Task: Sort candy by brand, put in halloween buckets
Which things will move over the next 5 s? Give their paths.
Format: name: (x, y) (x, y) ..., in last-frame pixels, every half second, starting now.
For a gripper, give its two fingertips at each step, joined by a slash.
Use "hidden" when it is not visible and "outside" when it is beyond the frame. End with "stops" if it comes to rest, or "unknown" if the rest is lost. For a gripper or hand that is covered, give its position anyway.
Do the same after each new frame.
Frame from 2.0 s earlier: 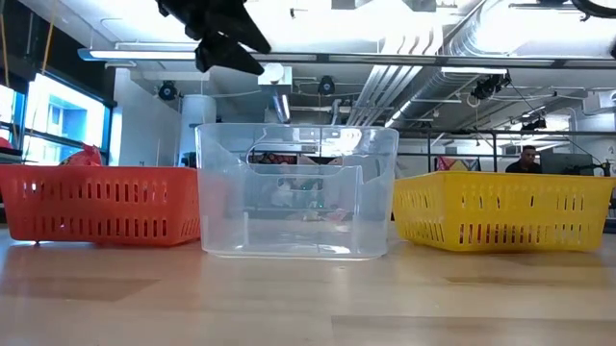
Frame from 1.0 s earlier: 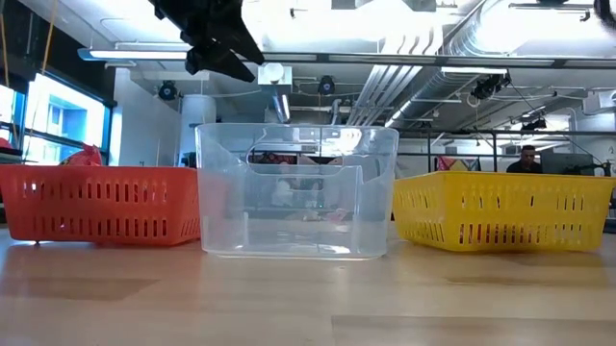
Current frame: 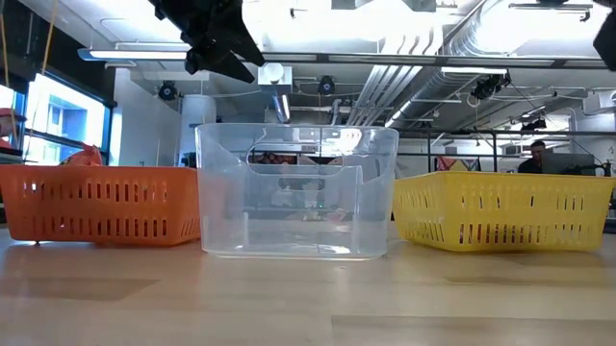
robot's left gripper: (254, 80)/(264, 65) (254, 80)/(263, 66) (254, 80)/(263, 66) (254, 80)/(263, 66) (254, 80)/(263, 65) (254, 80)/(263, 65) (254, 80)/(264, 65) (255, 79)/(264, 63) (256, 67)/(264, 47) outside outside
robot's right gripper: outside outside outside outside (473, 108)/(472, 109) (474, 102)/(465, 117) outside outside outside (505, 31)/(505, 32) (307, 69)/(307, 70)

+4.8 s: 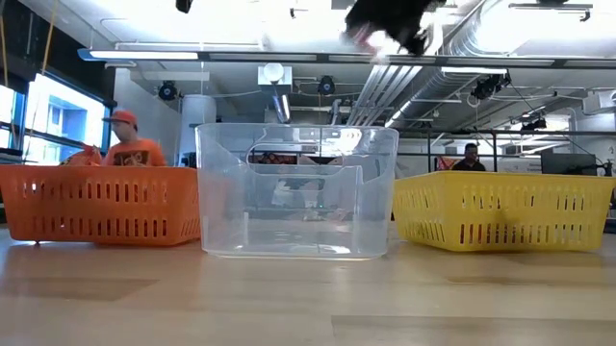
red wrapped candy: (365, 40) (314, 106) (277, 229) stops
robot's left gripper: outside outside outside (242, 120)/(257, 104) (190, 183)/(208, 181) (179, 204)/(196, 205) (178, 211)/(187, 212) (212, 157)/(212, 157) (267, 89)/(267, 89) (284, 138)/(282, 128) (165, 128)/(164, 113)
robot's right gripper: (349, 33)/(349, 34) (300, 88)/(302, 95) (295, 57)/(306, 88) (376, 79)/(388, 91) (387, 119)/(394, 136) (381, 118)/(389, 134) (375, 116)/(387, 132) (364, 83)/(374, 100) (362, 60)/(367, 76) (359, 19)/(360, 50) (374, 9)/(379, 41)

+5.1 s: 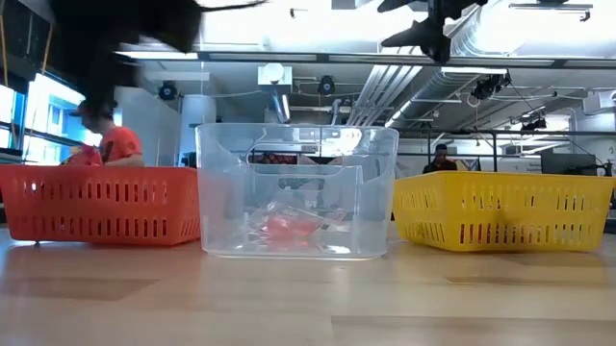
green wrapped candy: hidden hidden hidden hidden hidden hidden hidden (299, 84) (325, 231) stops
robot's left gripper: (94, 129)/(84, 111) outside outside outside outside outside (337, 76)/(339, 72) (312, 66)/(321, 41) (272, 76)/(279, 39) (249, 89)/(265, 66) (279, 163)/(294, 154)
robot's right gripper: (380, 12)/(384, 44) outside/(390, 35) outside/(391, 32) (389, 0)/(390, 34) (391, 3)/(392, 37) outside/(384, 24) outside/(377, 13) outside/(377, 11) outside/(377, 14) outside/(377, 25) (365, 26)/(377, 47)

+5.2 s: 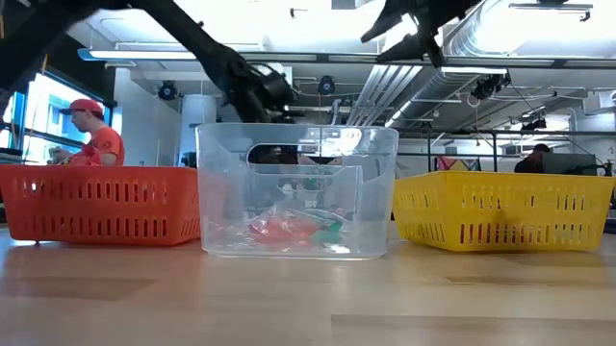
orange wrapped candy: hidden hidden hidden hidden (283, 142) (277, 104) (288, 151) (300, 197) (307, 225) stops
robot's left gripper: (286, 181)/(299, 177) (281, 208)/(293, 207) (289, 216)/(299, 214) (277, 213)/(277, 213) (278, 144)/(278, 144) (276, 96)/(276, 96) (281, 128)/(282, 116) (256, 85)/(259, 66) (233, 110)/(238, 93) (240, 108)/(246, 89) (235, 114)/(245, 97)
robot's right gripper: (362, 41)/(375, 60) (364, 55)/(378, 73) (365, 57)/(380, 75) (365, 57)/(380, 75) (367, 60)/(382, 76) (363, 58)/(376, 77) (362, 31)/(367, 58) (366, 31)/(374, 57) (418, 92)/(442, 109) (439, 175)/(463, 175) (454, 229)/(474, 226)

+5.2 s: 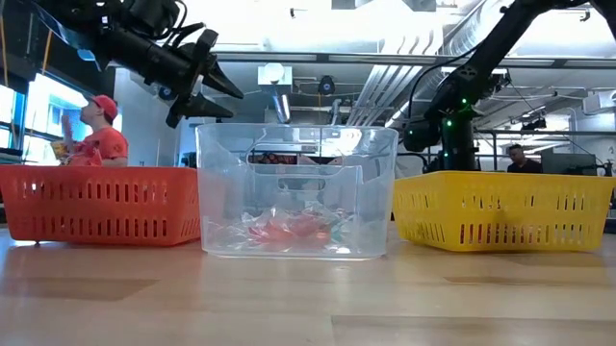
dark candy in clear wrapper: hidden hidden (336, 95) (333, 131) (329, 190) (326, 226) stops
robot's left gripper: (234, 115)/(244, 98) (227, 74)/(235, 59) (224, 60)/(229, 46) (238, 48)/(240, 27) (251, 12)/outside stops
robot's right gripper: (455, 229)/(473, 227) (454, 201)/(454, 201) (362, 102)/(363, 102) (305, 99)/(305, 99) (318, 105)/(324, 139) (532, 30)/(522, 92) outside outside outside outside outside

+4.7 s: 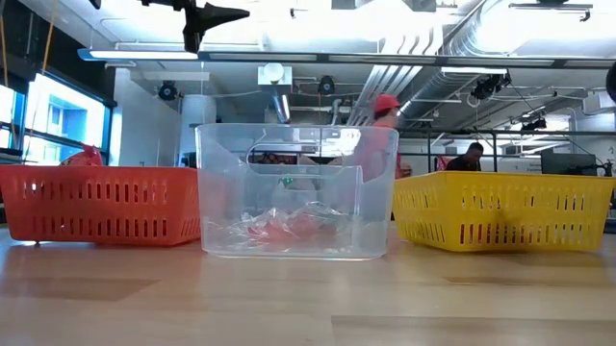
red wrapped candy: hidden hidden hidden hidden hidden (314, 133) (325, 200) (327, 217) stops
robot's left gripper: (251, 13)/outside (251, 13)/outside (251, 12)/outside outside outside outside outside (252, 92)/(261, 71) (188, 169)/(205, 168) (155, 201)/(169, 206) (156, 207)/(166, 211)
robot's right gripper: outside outside outside outside (477, 23)/(477, 23) (330, 116)/(330, 116) (311, 89)/(323, 122) (364, 112)/(377, 125) (355, 108)/(362, 126) (344, 98)/(351, 116) (343, 100)/(352, 117)

